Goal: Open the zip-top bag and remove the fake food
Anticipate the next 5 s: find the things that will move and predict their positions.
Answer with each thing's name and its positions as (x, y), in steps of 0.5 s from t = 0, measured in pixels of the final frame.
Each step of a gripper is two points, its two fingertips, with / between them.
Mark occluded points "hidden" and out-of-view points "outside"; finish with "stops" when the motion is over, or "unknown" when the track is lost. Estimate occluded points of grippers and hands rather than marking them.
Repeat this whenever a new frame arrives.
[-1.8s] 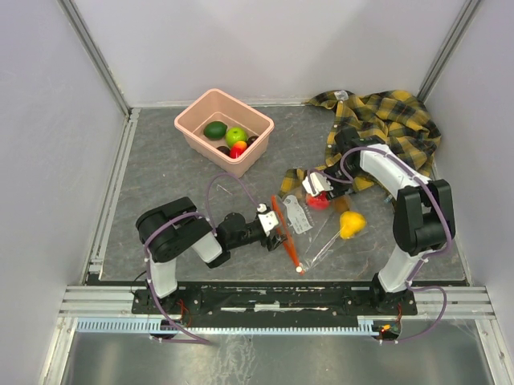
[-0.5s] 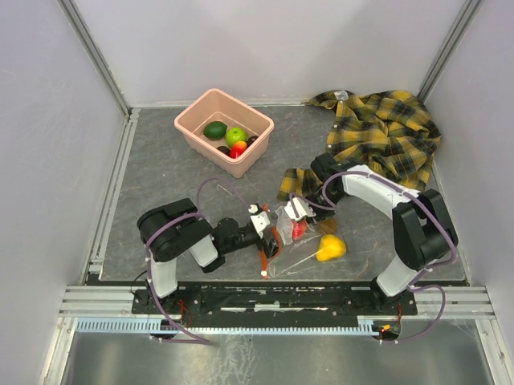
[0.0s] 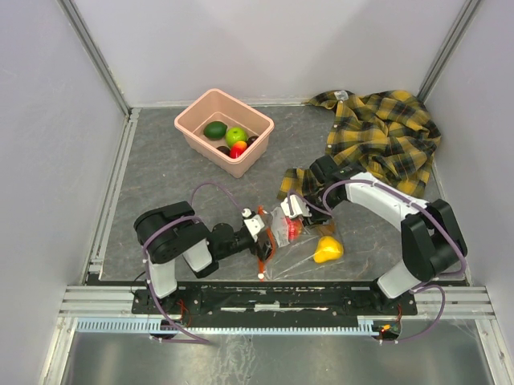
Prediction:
red fake apple: (291, 229) (286, 228) (281, 228) (279, 228) (276, 229) (272, 232) (272, 232) (270, 226) (267, 229) (260, 228) (255, 221)
yellow fake pear: (328, 250) (326, 249) (324, 249) (323, 249) (320, 249) (318, 252) (319, 252) (322, 252) (329, 248) stops
robot's left gripper: (269, 221)/(282, 243) (273, 217)/(287, 239) (268, 217)/(283, 238) (263, 218)/(278, 239) (266, 213)/(282, 233) (268, 213)/(283, 234) (269, 216)/(283, 235) (267, 216)/(280, 235) (262, 221)/(275, 241) (253, 220)/(268, 239) (243, 217)/(260, 233)
robot's right gripper: (308, 228)/(303, 217) (301, 231)/(297, 218) (298, 228)/(297, 223) (297, 230)/(293, 216) (291, 231)/(289, 224) (290, 234)/(288, 228) (291, 234)/(288, 229) (296, 228)/(295, 225) (301, 222)/(301, 222) stops

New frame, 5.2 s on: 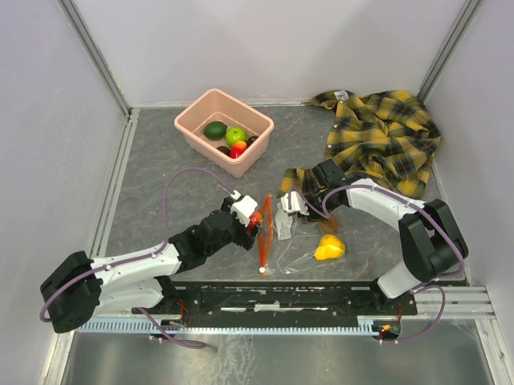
red fake apple: (252, 218) (247, 206) (237, 186) (235, 168) (230, 152) (225, 141) (224, 138) (225, 138) (228, 142) (233, 149) (234, 149)
robot's left gripper: (242, 213)/(260, 229) (237, 203)/(257, 216) (228, 185)/(248, 195) (225, 170)/(244, 176) (221, 157)/(240, 158) (217, 146)/(237, 144) (218, 143)/(238, 139) (218, 146)/(238, 141) (216, 147)/(238, 141) (216, 146)/(238, 140) (211, 138)/(233, 135)

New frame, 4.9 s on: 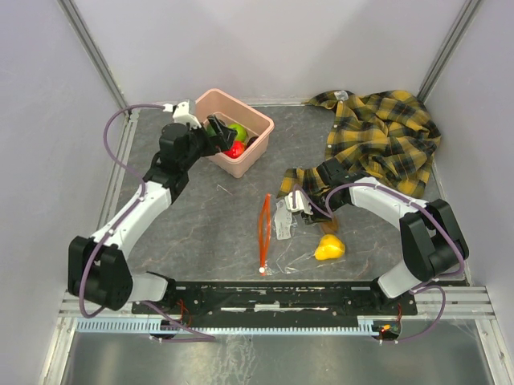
yellow fake pear: (329, 248) (329, 248) (329, 248) (329, 248) (329, 248) (329, 248) (329, 248) (329, 249) (322, 246) (315, 244) (309, 238)
brown fake food piece: (328, 225) (328, 225) (328, 225) (328, 225) (328, 225) (329, 224) (329, 223) (329, 223) (324, 220) (319, 217) (313, 210)
robot's left gripper: (213, 136)/(235, 132) (219, 153)/(237, 154) (243, 184)/(255, 188) (245, 211)/(255, 213) (249, 225)/(257, 227) (257, 234)/(264, 236) (264, 232)/(270, 235) (267, 233)/(273, 236) (271, 236)/(277, 240) (278, 240)/(284, 244) (285, 237)/(290, 242)
robot's right gripper: (306, 223)/(306, 222) (306, 223)/(306, 221) (306, 222)/(305, 216) (310, 226)/(307, 217) (315, 229)/(310, 217) (321, 232)/(315, 220) (336, 237)/(330, 223) (344, 253)/(337, 234) (340, 248)/(335, 233) (331, 241)/(331, 239) (324, 235)/(324, 235)

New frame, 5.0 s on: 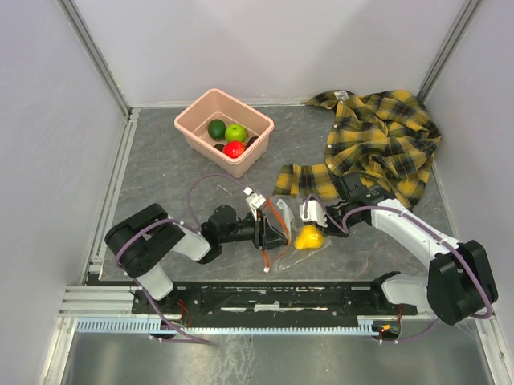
yellow fake pear: (309, 237) (309, 236) (309, 237) (305, 237) (303, 233) (310, 226) (321, 229) stops
brown fake food piece: (313, 210) (310, 210) (309, 211) (307, 209) (310, 206) (321, 202) (329, 206) stops
robot's left gripper: (285, 237)/(290, 242) (279, 234)/(286, 242) (263, 237)/(275, 242) (280, 238)/(281, 239) (285, 237)/(285, 237) (272, 235)/(272, 236) (267, 233)/(268, 233) (255, 234)/(259, 237) (257, 236)/(263, 246) (265, 236)/(270, 247) (274, 233)/(279, 246)
robot's right gripper: (323, 234)/(323, 234) (324, 228)/(324, 224) (323, 238)/(322, 223) (319, 241)/(316, 227) (314, 229)/(314, 229) (331, 223)/(331, 223) (341, 231)/(341, 225) (338, 236)/(335, 217) (336, 232)/(328, 210) (331, 233)/(323, 215) (331, 233)/(324, 219)

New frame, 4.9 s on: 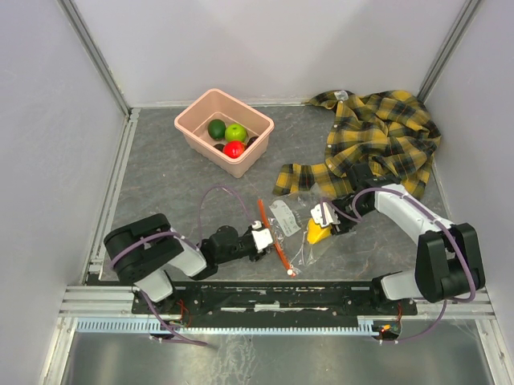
clear zip-top bag with orange zipper: (299, 229) (299, 230) (298, 230) (299, 230) (299, 230) (299, 231) (298, 233) (296, 236) (292, 238) stops
yellow fake pear: (319, 230) (310, 232) (304, 233) (305, 233) (302, 234) (299, 237) (297, 239) (294, 239) (291, 239) (286, 240) (276, 241)
brown fake food piece: (328, 209) (325, 210) (322, 212) (321, 212) (320, 212) (319, 212) hidden hidden hidden hidden (294, 203)
robot's left gripper: (274, 234)/(278, 246) (281, 231)/(287, 247) (282, 228)/(289, 244) (283, 228)/(290, 243) (290, 228)/(297, 243) (291, 228)/(299, 247) (296, 226)/(305, 250) (296, 227)/(305, 251) (284, 233)/(293, 256) (285, 232)/(293, 255) (283, 231)/(291, 252)
robot's right gripper: (331, 233)/(324, 218) (326, 233)/(322, 225) (320, 235)/(317, 231) (320, 234)/(315, 223) (315, 235)/(313, 231) (312, 236)/(311, 235) (307, 238)/(307, 238) (304, 238)/(304, 237) (309, 239)/(305, 231) (293, 240)/(293, 240) (297, 232)/(297, 232)

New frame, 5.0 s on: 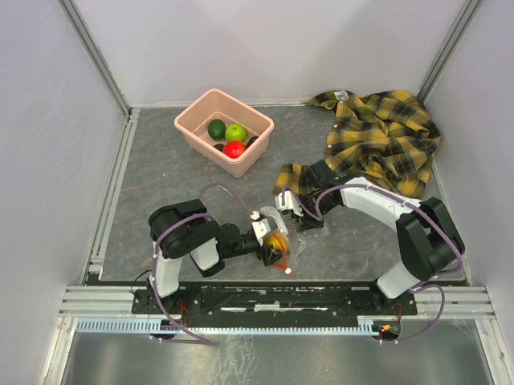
yellow fake pear: (275, 241) (270, 237) (270, 233) (268, 232) (262, 231) (257, 230) (250, 220) (245, 206) (241, 186) (235, 171) (227, 159)
robot's left gripper: (282, 231)/(290, 252) (274, 229)/(283, 248) (276, 227)/(285, 244) (277, 228)/(285, 239) (272, 229)/(283, 238) (258, 232)/(272, 241) (251, 227)/(266, 234) (248, 206)/(263, 213) (245, 188)/(261, 193) (240, 171)/(256, 174) (232, 158)/(248, 159)
robot's right gripper: (298, 230)/(298, 230) (305, 224)/(305, 224) stops

